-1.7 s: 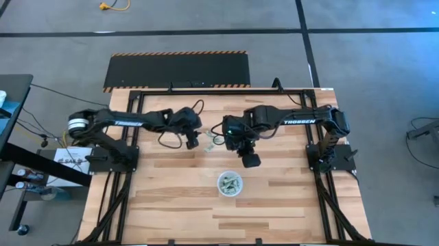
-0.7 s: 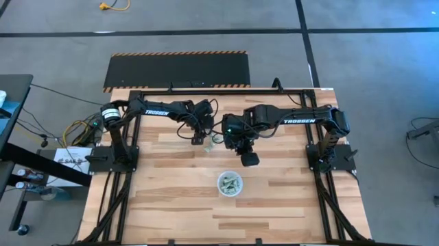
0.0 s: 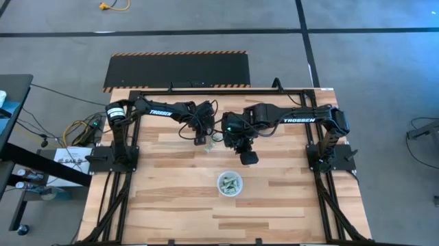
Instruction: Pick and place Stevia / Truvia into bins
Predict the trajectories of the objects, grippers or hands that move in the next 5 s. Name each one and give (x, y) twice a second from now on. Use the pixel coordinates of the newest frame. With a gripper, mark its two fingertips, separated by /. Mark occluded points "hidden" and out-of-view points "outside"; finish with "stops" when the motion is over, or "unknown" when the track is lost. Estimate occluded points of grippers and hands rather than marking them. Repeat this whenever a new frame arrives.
green and white sweetener packet: hidden hidden (207, 129) (208, 138) (226, 166) hidden (231, 182) stops
robot's left gripper: (208, 132)/(208, 135) (210, 132)/(210, 134) (207, 132)/(207, 132) (204, 135)/(204, 135) (224, 163)/(224, 163) (235, 186)/(235, 186) (230, 186)/(230, 187) (226, 183)/(227, 189) (196, 159)/(200, 165) (188, 151)/(191, 157) (184, 149)/(187, 155)
robot's right gripper: (236, 154)/(235, 151) (236, 154)/(235, 151) (236, 149)/(235, 146) (238, 131)/(237, 128) (235, 118)/(235, 116) (233, 121)/(232, 118) (228, 128)/(227, 125) (225, 135)/(224, 133) (217, 137)/(216, 135) (215, 137)/(215, 129) (213, 141)/(213, 133)

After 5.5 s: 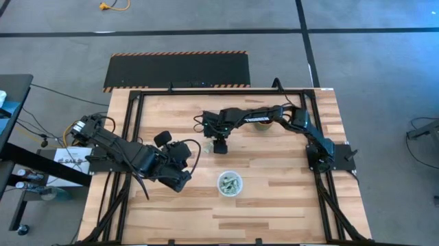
robot's left gripper: (184, 149)/(187, 155) (184, 147)/(188, 154) (184, 149)/(187, 155) (184, 141)/(188, 147) (190, 126)/(194, 131) (207, 136)/(209, 142) (211, 141)/(213, 145) (211, 141)/(215, 147) (208, 143)/(213, 151) (209, 143)/(212, 147) (213, 144)/(213, 144)
robot's right gripper: (216, 145)/(217, 138) (216, 143)/(216, 138) (221, 137)/(221, 136) (231, 136)/(231, 136) (236, 157)/(236, 156) (236, 172)/(236, 171) (238, 178)/(235, 174) (243, 160)/(240, 155) (243, 154)/(240, 148) (242, 151)/(240, 145) (245, 145)/(243, 140)

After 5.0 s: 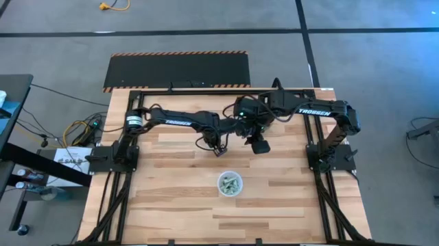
robot's left gripper: (213, 144)/(213, 144) (229, 157)/(229, 157) (230, 179)/(230, 180) (231, 178)/(231, 181) (233, 169)/(234, 172) (236, 104)/(236, 106) (203, 87)/(203, 87) (187, 86)/(187, 86) (204, 99)/(204, 99) (166, 90)/(166, 90) (133, 94)/(133, 94)
robot's right gripper: (245, 145)/(243, 140) (256, 129)/(254, 123) (263, 124)/(262, 118) (263, 124)/(262, 118) (263, 124)/(262, 118) (263, 124)/(262, 118) (261, 127)/(260, 123) (272, 115)/(272, 115) (284, 116)/(284, 116) (313, 104)/(313, 104) (332, 102)/(332, 102)

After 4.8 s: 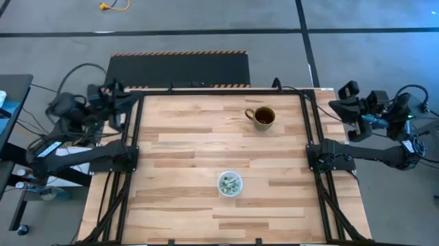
robot's left gripper: (144, 91)/(144, 91) (123, 98)/(123, 98) (119, 102)/(119, 102) (133, 103)/(133, 103) (148, 107)/(148, 107) (152, 109)/(152, 109) (158, 112)/(158, 112) (165, 118)/(165, 118) (166, 122)/(166, 122) stops
robot's right gripper: (326, 103)/(326, 103) (349, 102)/(349, 102) (363, 103)/(363, 103) (333, 105)/(333, 105) (307, 110)/(307, 110) (294, 115)/(294, 115) (286, 119)/(286, 119) (274, 129)/(274, 129) stops

